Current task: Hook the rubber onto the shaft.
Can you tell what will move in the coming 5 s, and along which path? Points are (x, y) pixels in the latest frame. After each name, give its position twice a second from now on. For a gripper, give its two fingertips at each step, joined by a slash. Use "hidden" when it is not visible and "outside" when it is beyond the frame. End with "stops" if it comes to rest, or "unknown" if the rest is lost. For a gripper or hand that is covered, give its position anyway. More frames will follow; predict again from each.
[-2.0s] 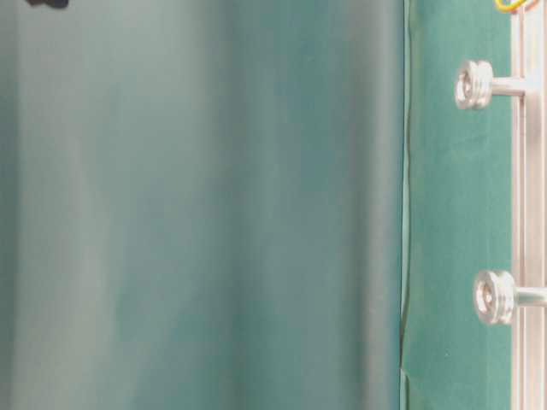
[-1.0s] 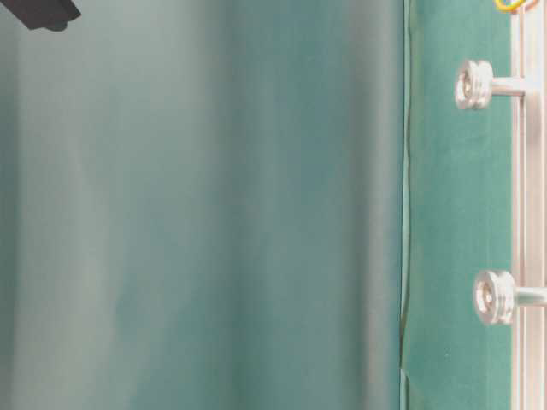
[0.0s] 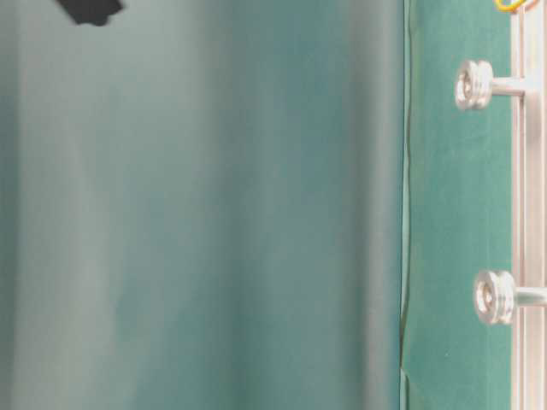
orange rubber band: (510, 3) (510, 3) (510, 3) (510, 3) (510, 3) (510, 3) (510, 2) (501, 1) (448, 2) (396, 3) (350, 3)

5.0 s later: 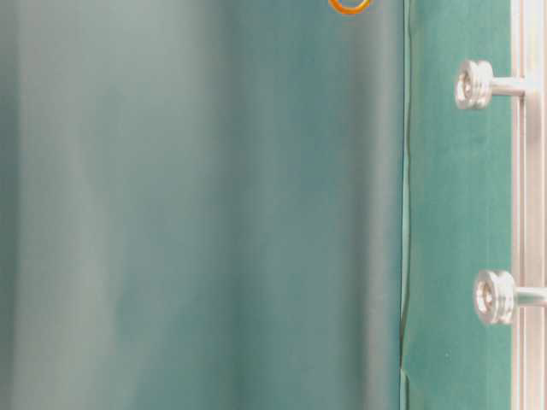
orange rubber band: (350, 3) (350, 8) (344, 24) (338, 58) (337, 79) (343, 77) (382, 70) (422, 61) (436, 56) (440, 57) (433, 62)
black robot gripper: outside outside outside (316, 11)/(314, 24) (313, 40)/(310, 54) (321, 39)/(318, 53) (366, 31)/(364, 45) (412, 19)/(409, 32) (430, 13)/(428, 26) (434, 12)/(431, 26) (422, 17)/(420, 31)

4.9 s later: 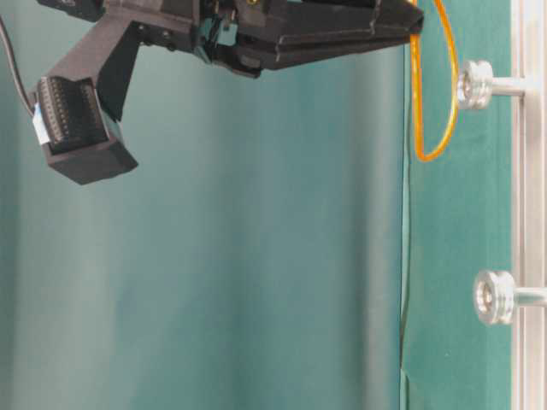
orange rubber band: (433, 61) (433, 62) (432, 62) (440, 59) (448, 51) (453, 45) (455, 43) (457, 42) (457, 45) (438, 101) (430, 146)
black robot gripper: (422, 17)/(420, 31) (422, 16)/(419, 30) (421, 15)/(419, 28) (429, 6)/(426, 17) (441, 0)/(439, 5) (451, 0)/(448, 0) (456, 0)/(454, 0) (460, 4)/(459, 0) (459, 26)/(463, 14) (418, 131)/(423, 119) (399, 225)/(405, 213)

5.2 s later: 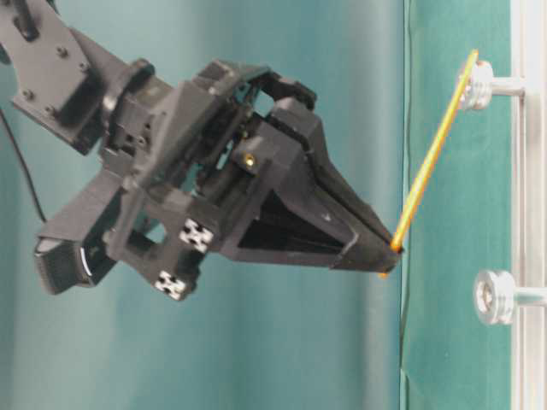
orange rubber band: (430, 162) (432, 169) (439, 175) (452, 183) (461, 191) (465, 195) (471, 198) (480, 202) (487, 205) (494, 207) (494, 207)
aluminium rail with two pulley shafts: (523, 198) (523, 198) (523, 198) (523, 198) (523, 198) (523, 198) (523, 198) (523, 200) (524, 206) (524, 211) (524, 213)
black robot gripper: (396, 262)/(402, 251) (394, 279)/(400, 269) (407, 295)/(412, 286) (437, 312)/(443, 303) (455, 330)/(459, 321) (463, 338)/(467, 329) (479, 344)/(483, 336) (502, 348)/(506, 340) (517, 348)/(521, 340) (533, 348)/(536, 339) (530, 317)/(533, 306)

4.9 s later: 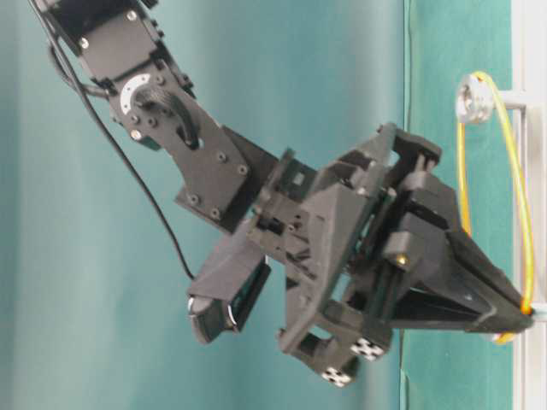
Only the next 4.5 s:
black robot gripper: (530, 324)/(533, 313) (528, 287)/(532, 278) (526, 230)/(529, 221) (524, 226)/(527, 217) (520, 232)/(522, 208) (510, 246)/(508, 189) (383, 220)/(395, 172) (239, 176)/(267, 137) (219, 165)/(241, 134) (203, 155)/(221, 132)

